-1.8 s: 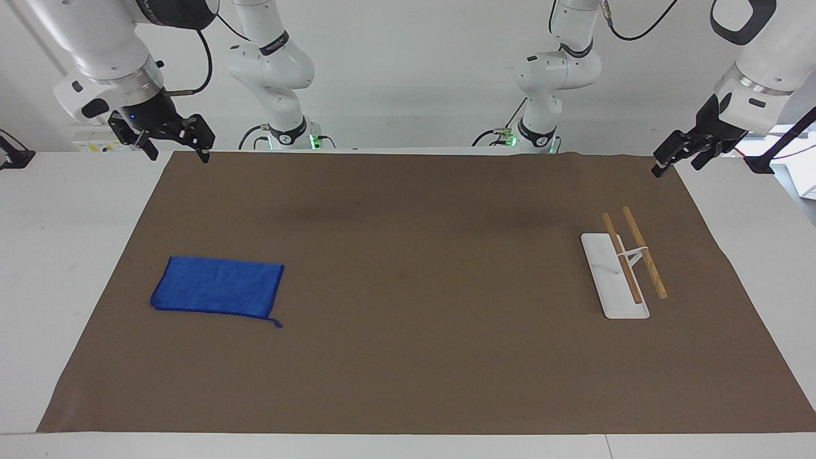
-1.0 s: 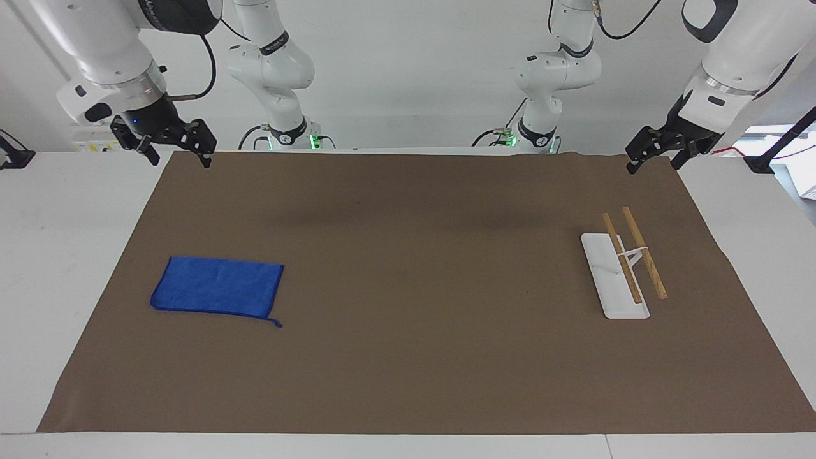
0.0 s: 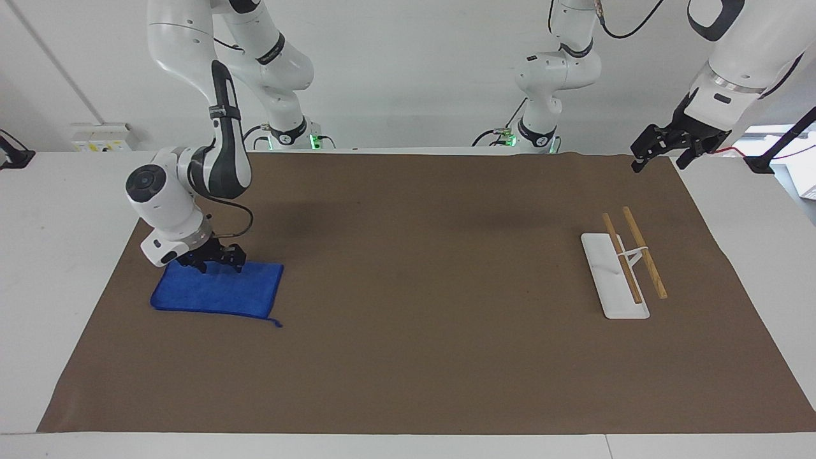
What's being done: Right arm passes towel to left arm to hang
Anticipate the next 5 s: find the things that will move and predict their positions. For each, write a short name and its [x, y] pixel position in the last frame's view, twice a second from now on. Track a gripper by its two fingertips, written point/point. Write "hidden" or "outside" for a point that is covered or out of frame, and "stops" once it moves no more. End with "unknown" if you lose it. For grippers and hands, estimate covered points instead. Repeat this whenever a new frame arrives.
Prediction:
blue towel: [218, 287] [218, 287] [219, 286] [221, 284] [240, 279] [310, 260] [402, 232] [440, 223] [460, 218] stops
robot's left gripper: [638, 169]/[680, 165] [640, 168]/[681, 164] [643, 168]/[684, 164] [646, 167]/[688, 163] [646, 167]/[688, 163] [639, 168]/[680, 162] [599, 197]/[624, 179] [528, 210]/[546, 188] [501, 217]/[517, 195] [495, 231]/[504, 215] [498, 224]/[499, 224]
robot's right gripper: [205, 270]/[238, 270] [208, 271]/[238, 269] [209, 270]/[238, 268] [217, 270]/[229, 269] [230, 262]/[232, 262] [308, 239]/[310, 239] [398, 209]/[399, 210] [448, 200]/[449, 201] [462, 195]/[462, 196] stops

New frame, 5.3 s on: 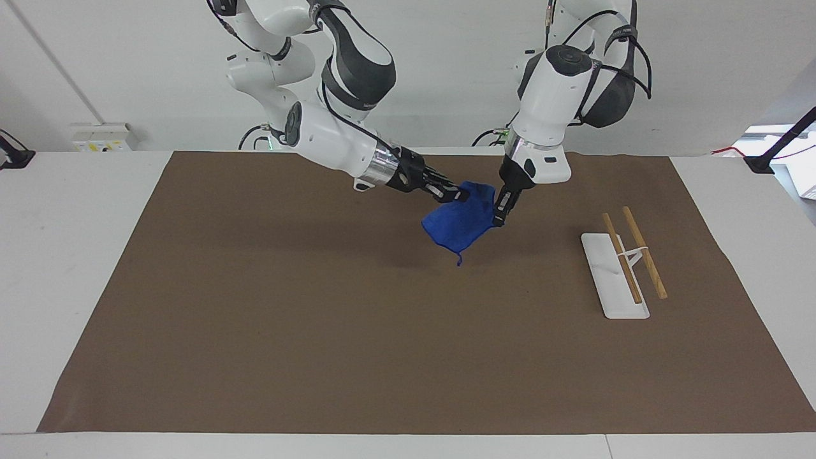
blue towel: [462, 218] [495, 237] [506, 247] [587, 265] [620, 261] [642, 263] [647, 266] [647, 267] [638, 271] [630, 274] [630, 274]
robot's left gripper: [498, 224]/[499, 224] [503, 207]/[503, 207] [548, 220]/[548, 219] [620, 231]/[620, 230] [675, 232]/[676, 231] [702, 247]/[702, 247] [729, 241]/[730, 241] [712, 245]/[713, 244] [701, 246]/[702, 245] [685, 244]/[709, 228] [655, 196]/[684, 180]
robot's right gripper: [464, 197]/[465, 198] [423, 211]/[444, 219] [295, 243]/[333, 244] [218, 215]/[263, 217] [174, 168]/[223, 171] [175, 158]/[224, 161] [167, 159]/[216, 163] [165, 159]/[213, 163] stops

